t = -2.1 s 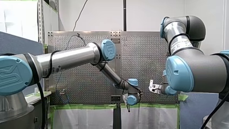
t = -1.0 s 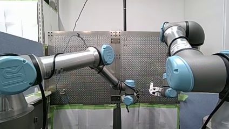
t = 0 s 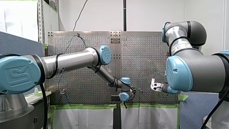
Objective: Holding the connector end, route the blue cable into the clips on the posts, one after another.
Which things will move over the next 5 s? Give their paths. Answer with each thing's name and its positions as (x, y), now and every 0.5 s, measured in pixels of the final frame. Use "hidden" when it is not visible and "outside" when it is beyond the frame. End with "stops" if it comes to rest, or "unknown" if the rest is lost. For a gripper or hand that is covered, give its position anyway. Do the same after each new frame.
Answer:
robot's left gripper: (134, 90) (134, 90) (133, 92) (134, 90) (133, 93) (138, 97) (139, 95) (140, 92) (140, 92) (140, 93) (138, 87)

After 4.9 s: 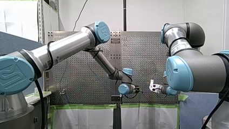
blue cable: (95, 74) (95, 74) (95, 75) (95, 75) (95, 75) (95, 75) (95, 75) (96, 74) (98, 73) (99, 72) (99, 72)
robot's left gripper: (138, 89) (135, 83) (129, 82) (126, 77) (120, 73) (114, 66) (110, 60) (105, 59) (101, 67) stops
robot's right gripper: (153, 89) (152, 89) (152, 89) (150, 89) (150, 89) (150, 89) (150, 89) (154, 87) (158, 81) (157, 74) (157, 74)

